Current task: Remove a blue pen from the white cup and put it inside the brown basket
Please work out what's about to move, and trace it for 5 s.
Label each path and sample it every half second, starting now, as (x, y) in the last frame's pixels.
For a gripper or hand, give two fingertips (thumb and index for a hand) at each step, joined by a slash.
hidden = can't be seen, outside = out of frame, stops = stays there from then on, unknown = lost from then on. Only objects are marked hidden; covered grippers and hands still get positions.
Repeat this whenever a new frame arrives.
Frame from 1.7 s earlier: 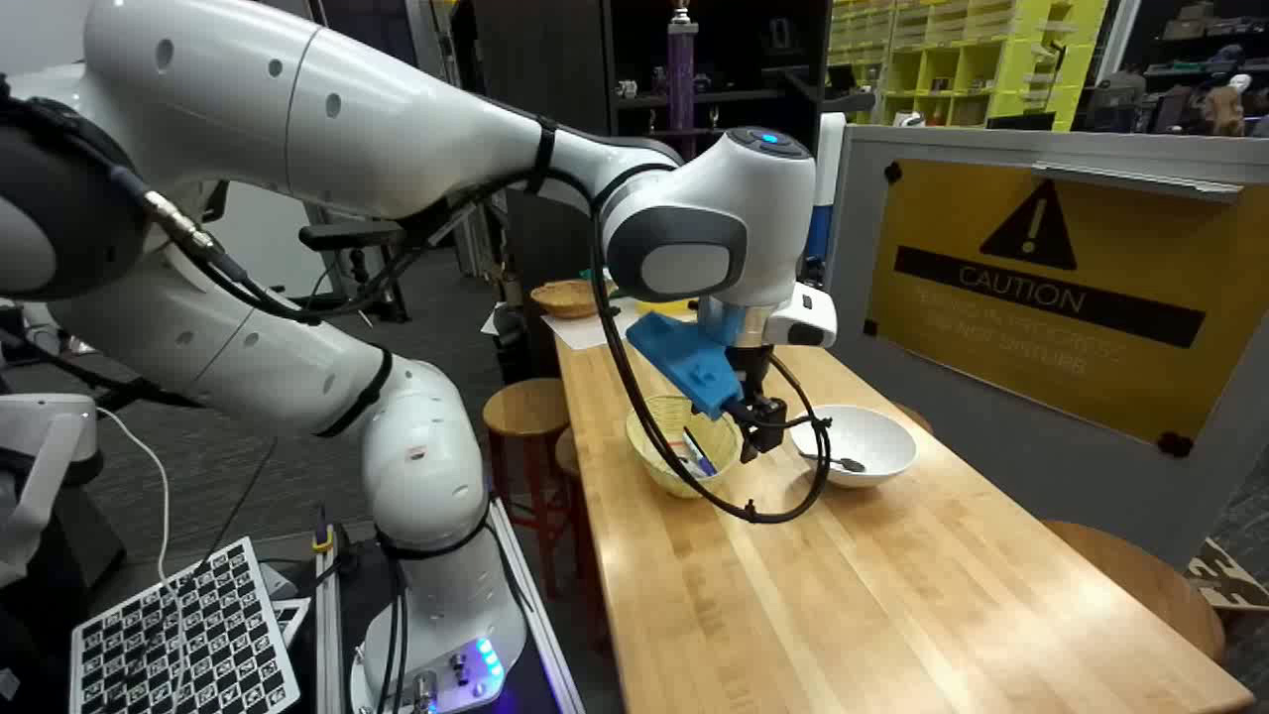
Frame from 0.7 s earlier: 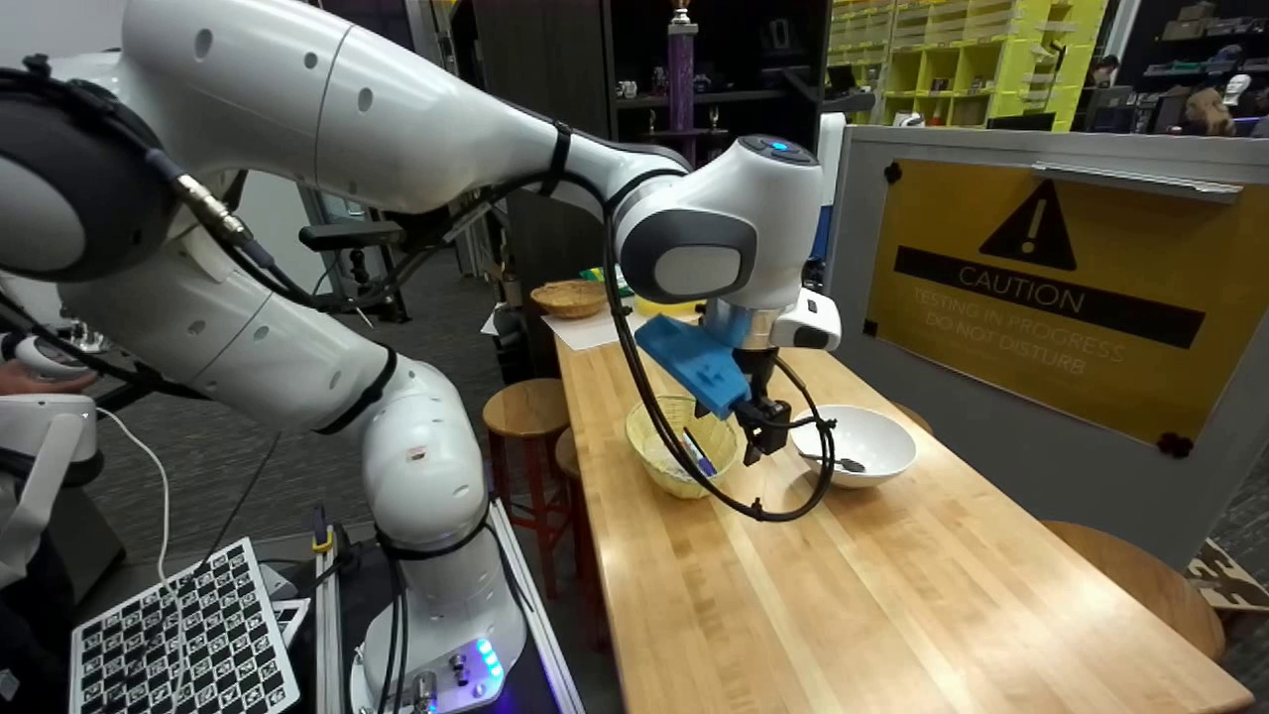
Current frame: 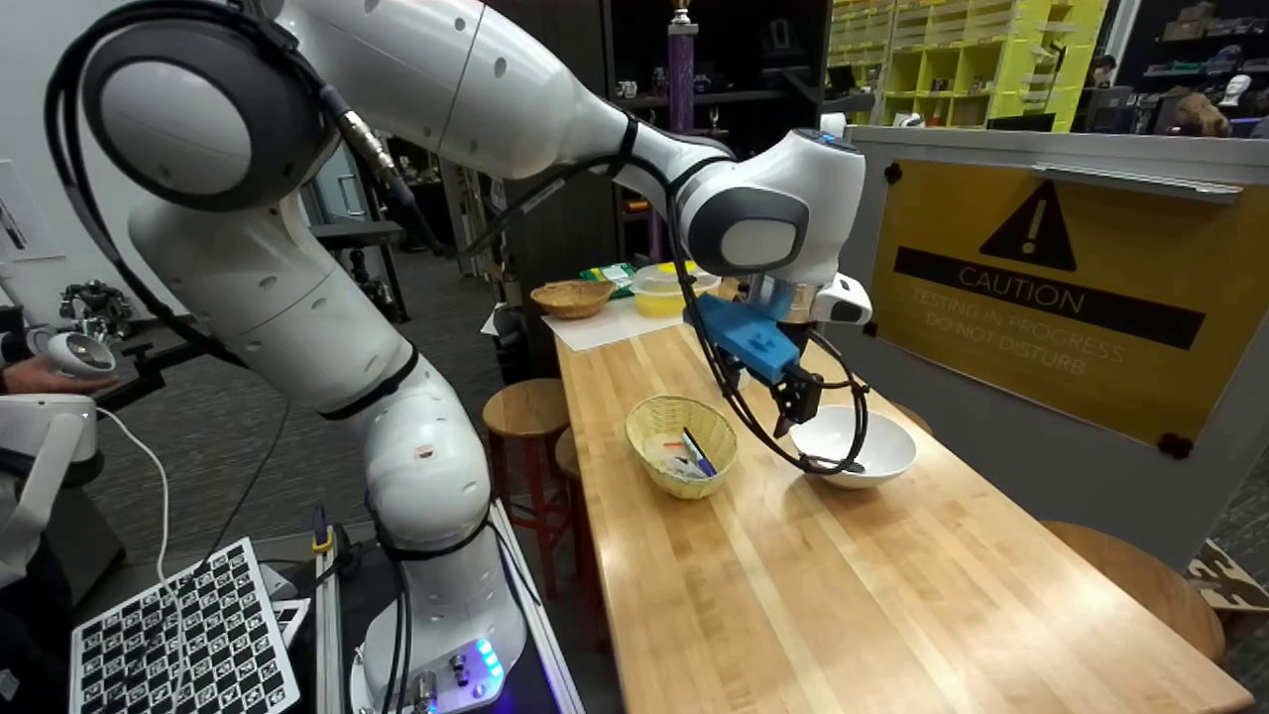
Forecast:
operator's hand: (71, 359)/(111, 379) (64, 370)/(99, 388) (60, 376)/(91, 392) (74, 347)/(111, 364) (102, 307)/(144, 324) (143, 294)/(177, 310) (130, 293)/(167, 307) (86, 318)/(128, 332) (35, 351)/(83, 366) (52, 350)/(98, 358) (86, 364)/(127, 372)
gripper: (779, 434)/(732, 398) (773, 441)/(731, 399) (779, 445)/(739, 402) (790, 446)/(748, 405) (778, 409)/(730, 381) (751, 375)/(701, 359) (737, 345)/(687, 335) (740, 335)/(690, 326) (744, 332)/(694, 324) (744, 311)/(694, 307) (749, 298)/(702, 298)

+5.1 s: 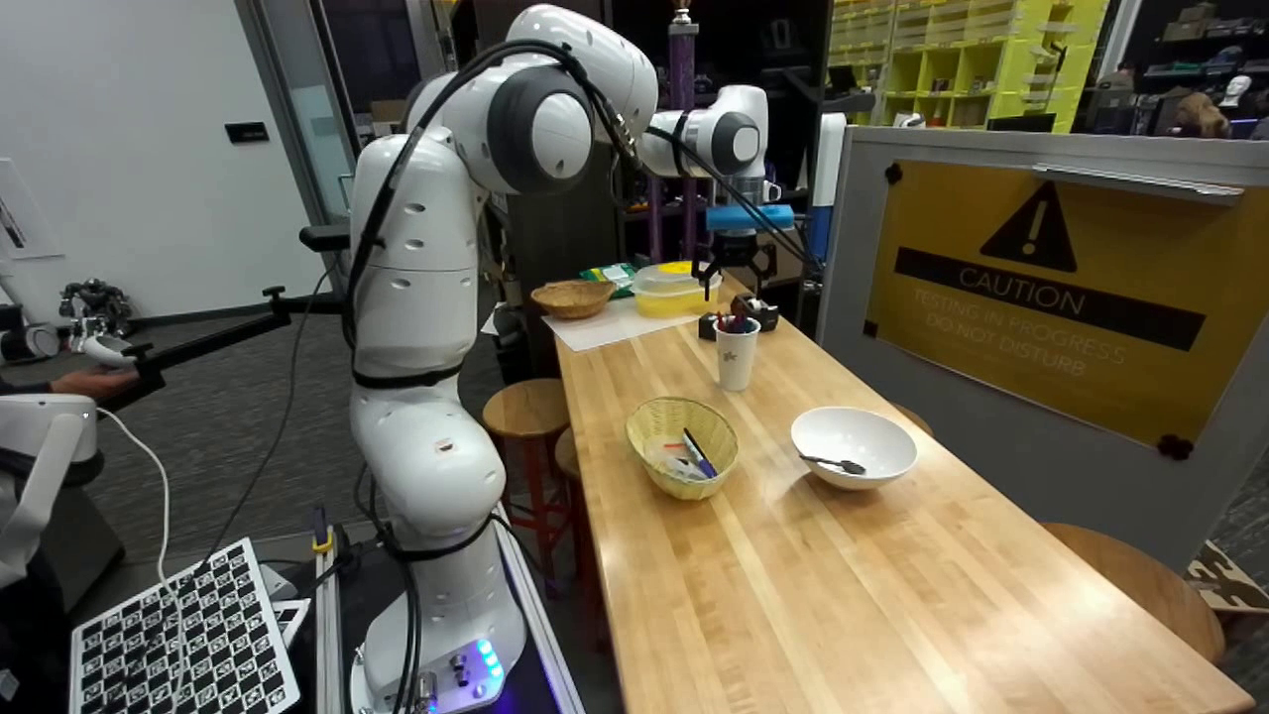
blue pen: (736, 339) (736, 339) (736, 339) (736, 339) (735, 337) (733, 332) (731, 326) (726, 305) (721, 280) (701, 287) (688, 330)
operator's hand: (95, 369)/(135, 377) (79, 356)/(121, 366) (79, 377)/(117, 387) (67, 378)/(103, 389) (55, 372)/(92, 383) (42, 354)/(84, 364) (30, 337)/(76, 345) (16, 317)/(61, 327) outside outside outside
gripper: (756, 298)/(709, 299) (765, 304)/(720, 305) (759, 302)/(715, 303) (758, 313)/(716, 314) (745, 321)/(727, 321) (741, 321)/(735, 321) (739, 313)/(733, 313) (730, 282)/(724, 282) (726, 253)/(720, 253) (707, 257)/(700, 257) (701, 311)/(694, 309)

